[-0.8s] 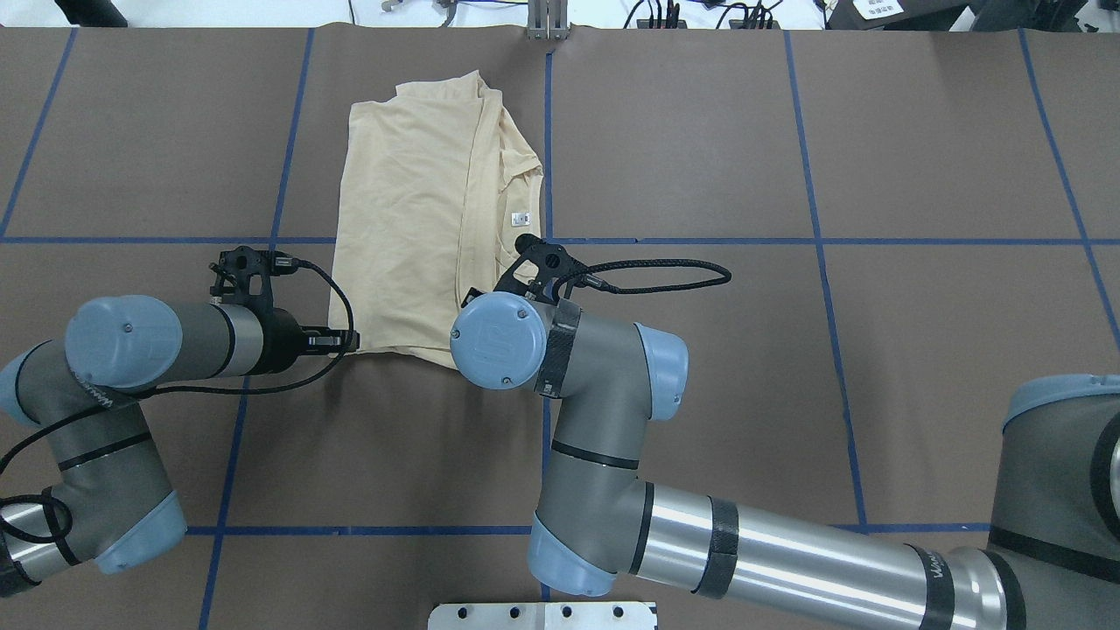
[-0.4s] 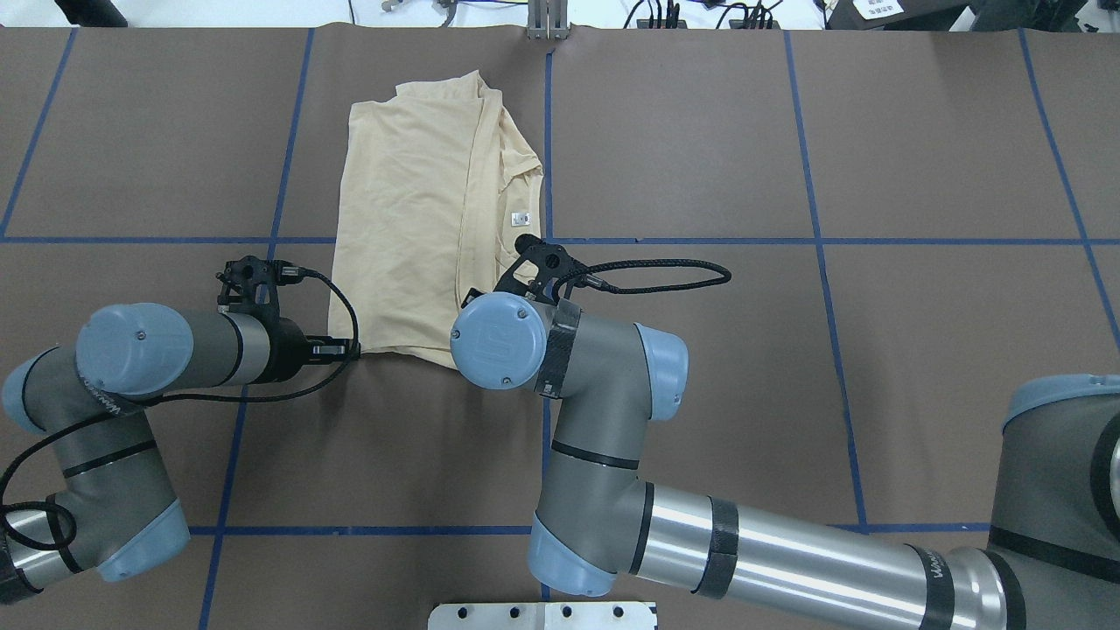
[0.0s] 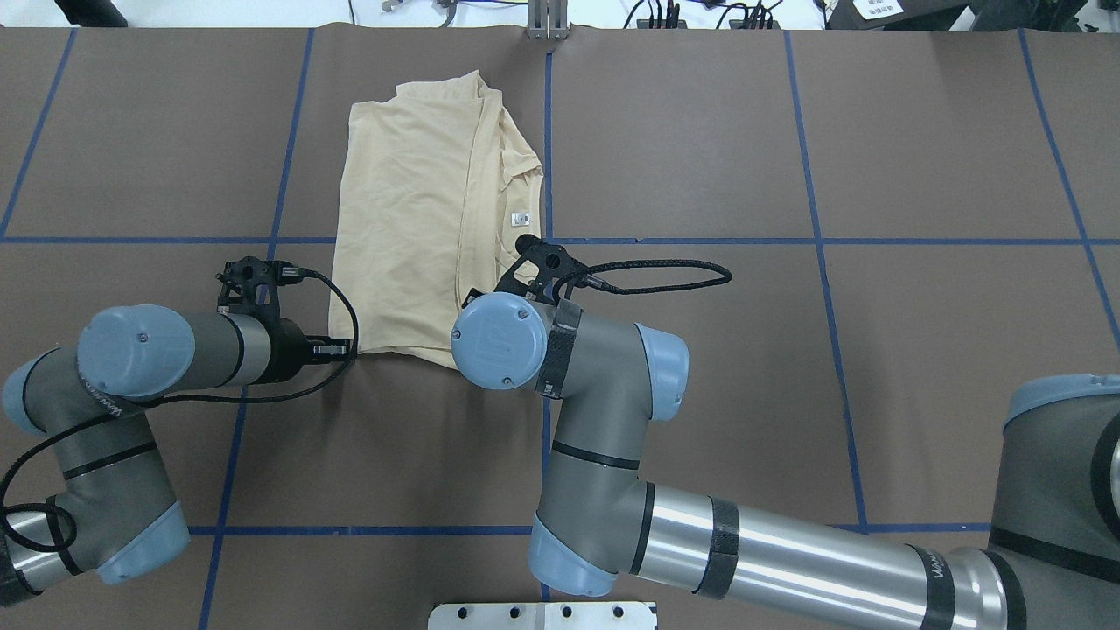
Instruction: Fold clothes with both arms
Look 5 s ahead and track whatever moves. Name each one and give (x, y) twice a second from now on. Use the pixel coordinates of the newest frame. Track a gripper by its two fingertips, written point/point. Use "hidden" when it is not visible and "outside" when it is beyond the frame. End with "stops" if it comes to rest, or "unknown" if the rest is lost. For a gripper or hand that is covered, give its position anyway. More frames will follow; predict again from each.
cream shirt: (436, 224) (436, 224) (436, 224) (436, 224) (436, 224) (436, 224) (436, 224) (437, 223) (453, 261) (484, 337) (488, 344)
robot's left gripper: (335, 349)/(360, 350) (348, 346)/(349, 346) (349, 345)/(350, 345) (349, 345)/(351, 345) (349, 344)/(351, 344) (350, 344)/(352, 344) (351, 344)/(352, 344) (354, 343)/(356, 343) (366, 359)/(367, 359) (372, 427)/(373, 427) (400, 434)/(402, 435)
robot's right gripper: (506, 313)/(540, 333) (512, 321)/(538, 336) (509, 332)/(529, 344) (492, 333)/(526, 353) (484, 331)/(517, 351) (484, 339)/(516, 359) (494, 348)/(500, 352) (491, 348)/(492, 349) (525, 385)/(526, 386) (552, 490)/(554, 491) (580, 417)/(581, 418)

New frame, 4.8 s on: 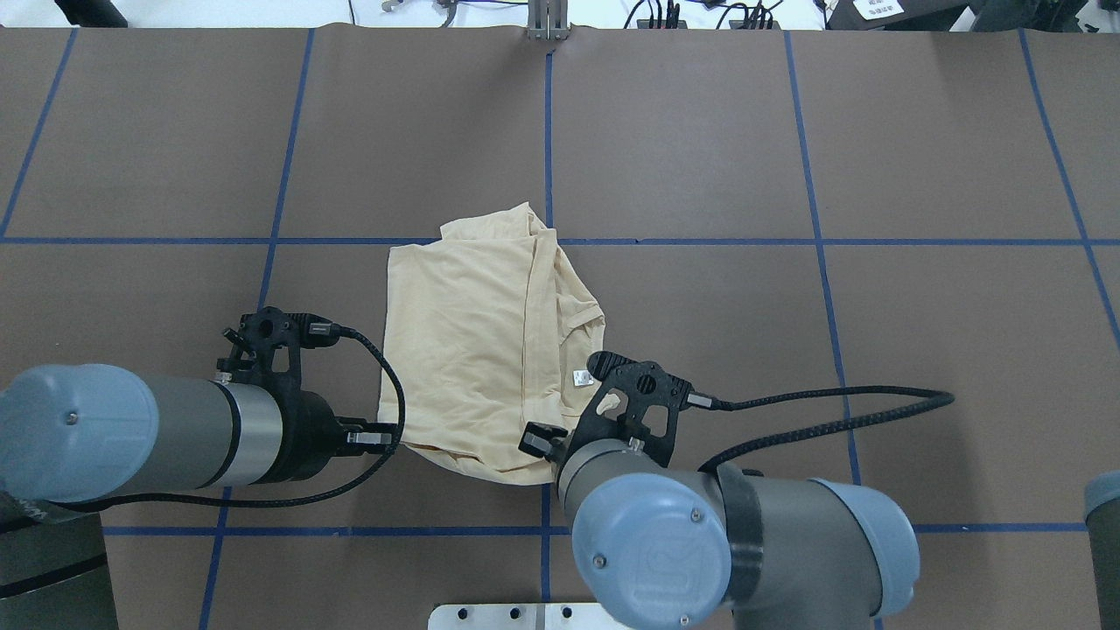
cream shirt: (488, 348) (488, 334) (485, 318) (476, 294) (472, 277) stops
robot's left gripper: (391, 435)/(393, 435) (401, 419)/(403, 419) (406, 321)/(407, 321) (393, 210)/(394, 211) (378, 167)/(397, 171) (289, 138)/(348, 163) (79, 87)/(142, 133) outside outside outside outside
robot's right gripper: (571, 445)/(572, 446) (580, 361)/(582, 362) (556, 286)/(557, 287) (551, 245)/(552, 245) (542, 208)/(559, 216) (576, 141)/(640, 165) (817, 160)/(894, 166) outside outside outside outside

